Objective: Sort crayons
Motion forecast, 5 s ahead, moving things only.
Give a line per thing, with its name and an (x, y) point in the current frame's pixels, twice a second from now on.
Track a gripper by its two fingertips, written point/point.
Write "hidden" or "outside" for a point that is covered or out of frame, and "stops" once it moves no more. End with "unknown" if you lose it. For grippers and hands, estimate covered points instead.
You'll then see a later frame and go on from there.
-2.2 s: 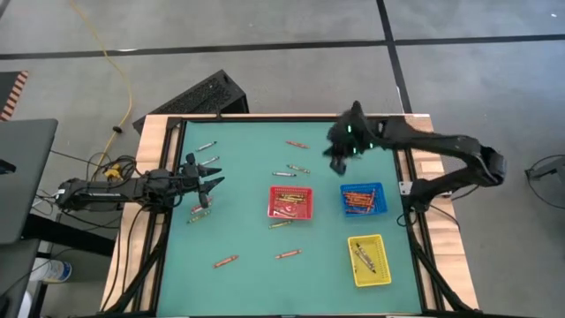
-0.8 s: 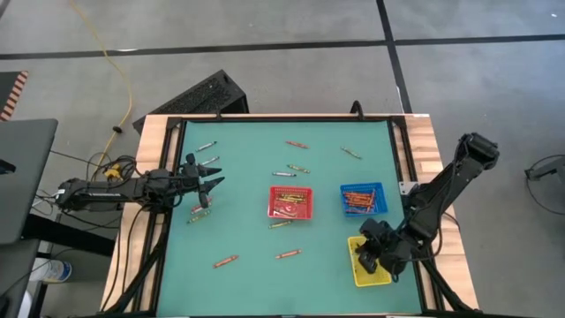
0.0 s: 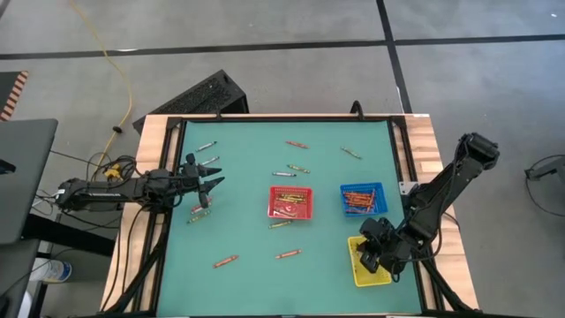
robot's left gripper: (222, 171)/(224, 178) (222, 171)/(224, 178) (222, 171)/(224, 178) (222, 171)/(224, 178) (222, 171)/(224, 178) (218, 164)/(221, 168) (225, 171)/(227, 176) (231, 223)/(232, 230) (240, 256)/(241, 264) (236, 256)/(238, 264) (231, 258)/(233, 265)
robot's right gripper: (358, 250)/(359, 248) (358, 252)/(360, 247) (332, 237)/(332, 230) (314, 214)/(314, 208) (308, 200)/(308, 193) (309, 209)/(309, 202) (310, 212)/(310, 205) stops

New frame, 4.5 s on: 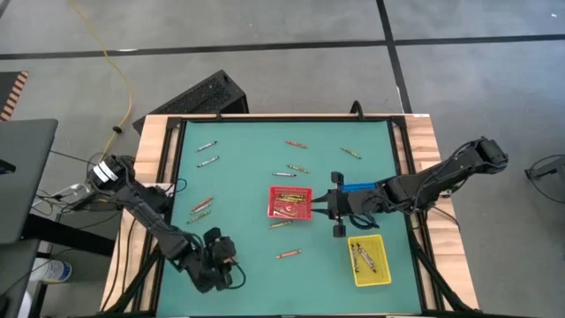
orange crayon: (226, 261) (227, 261) (228, 253) (277, 227) (311, 201) (329, 199) (347, 198) (361, 196) hidden hidden hidden
robot's left gripper: (236, 256)/(238, 264) (231, 258)/(233, 265) (234, 251)/(234, 251) (285, 226)/(285, 227) (323, 200)/(323, 201) (362, 203)/(362, 204) (365, 194)/(365, 194) (359, 185)/(361, 191) (283, 146)/(284, 154) (236, 141)/(239, 148) (210, 161)/(214, 166)
robot's right gripper: (312, 209)/(311, 203) (314, 213)/(314, 206) (318, 221)/(318, 214) (329, 241)/(327, 234) (343, 267)/(340, 260) (362, 261)/(359, 253) (365, 246)/(363, 239) (362, 230)/(362, 223) (348, 207)/(349, 200) (321, 202)/(321, 196) (306, 205)/(307, 199)

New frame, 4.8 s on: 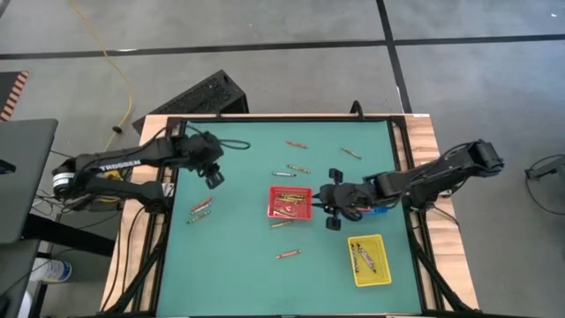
white crayon: hidden hidden hidden (210, 152) (227, 157) (279, 177) (285, 199) (287, 200) (288, 195) (292, 193) (298, 193)
robot's left gripper: (217, 160)/(220, 166) (215, 155)/(219, 160) (211, 144)/(214, 148) (214, 148)/(215, 149) (234, 144)/(234, 145) (288, 179)/(288, 179) (283, 200)/(282, 201) (285, 199)/(284, 200) (287, 191)/(287, 192) (289, 189)/(289, 190) (298, 191)/(297, 192)
robot's right gripper: (312, 203)/(313, 197) (307, 210)/(307, 204) (312, 216)/(312, 210) (313, 215)/(313, 209) (316, 221)/(315, 215) (313, 222)/(313, 215) (296, 215)/(296, 208) (293, 211)/(291, 203) (291, 207)/(289, 191) (290, 203)/(288, 186) (290, 199)/(289, 190)

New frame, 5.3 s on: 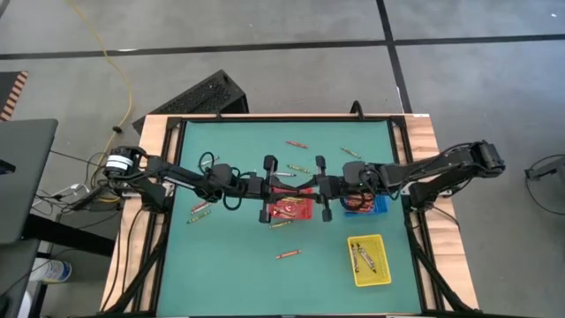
white crayon: (298, 193) (303, 193) (333, 232) (361, 254) (361, 254) (363, 254) hidden (364, 254) stops
robot's left gripper: (298, 191)/(298, 192) (299, 191)/(299, 199) (284, 192)/(282, 204) (293, 187)/(292, 199) (293, 171)/(293, 183) (278, 155)/(280, 166) (258, 163)/(261, 172) (225, 183)/(228, 191) (209, 192)/(215, 200) (208, 188)/(214, 196) (204, 194)/(210, 201)
robot's right gripper: (294, 194)/(294, 188) (302, 195)/(302, 194) (333, 236)/(333, 235) (365, 262)/(365, 262) (362, 254)/(362, 253) (361, 254)/(365, 250) (361, 253)/(365, 248) (356, 231)/(357, 224) (359, 223)/(356, 216) (360, 223)/(357, 217) (361, 228)/(358, 221)

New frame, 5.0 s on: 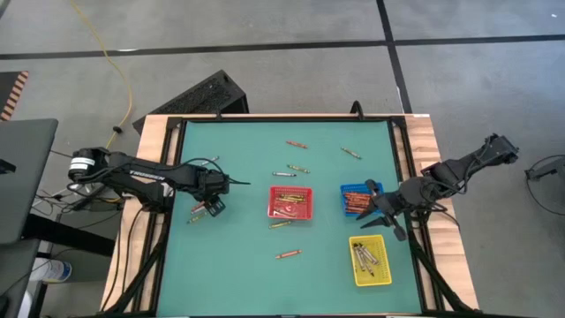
orange crayon: (202, 206) (218, 204) (258, 201) (304, 199) (344, 196) (364, 195) (361, 198) stops
robot's left gripper: (204, 194)/(210, 201) (218, 195)/(218, 196) (281, 176)/(281, 177) (308, 188)/(308, 188) (350, 202)/(350, 202) (367, 192)/(367, 192) (365, 185)/(365, 193) (347, 162)/(347, 171) (296, 148)/(296, 157) (266, 151)/(267, 160) (260, 144)/(262, 154)
robot's right gripper: (361, 228)/(358, 221) (361, 227)/(357, 221) (359, 229)/(356, 222) (361, 231)/(357, 224) (363, 224)/(361, 217) (365, 220)/(364, 213) (364, 213)/(363, 207) (355, 209)/(355, 202) (327, 198)/(327, 192) (307, 171)/(309, 166) (296, 167)/(298, 162)

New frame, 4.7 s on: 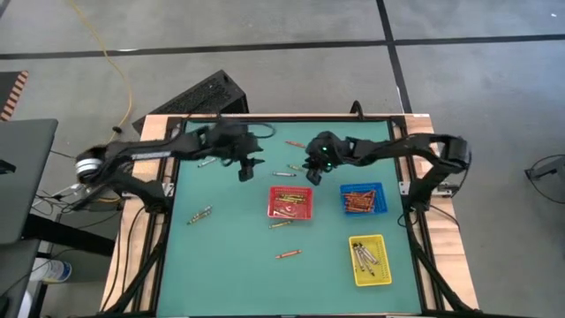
yellow-green crayon: (298, 168) (298, 165) (298, 163) (296, 167) (286, 196) (290, 196) (292, 200) stops
robot's left gripper: (263, 151)/(265, 160) (256, 135)/(259, 145) (253, 132)/(256, 141) (254, 133)/(256, 142) (257, 138)/(259, 148) (260, 169)/(260, 178) (259, 202)/(259, 211) (265, 233)/(264, 243) (293, 258)/(290, 269) (289, 255)/(288, 266) (286, 254)/(287, 259)
robot's right gripper: (303, 166)/(305, 162) (296, 169)/(298, 165) (300, 170)/(301, 168) (296, 161)/(296, 161) (286, 194)/(286, 194) (289, 197)/(289, 196) (291, 201)/(291, 196) (298, 216)/(297, 211) (307, 226)/(307, 220) (319, 240)/(319, 234) (319, 240)/(319, 234)

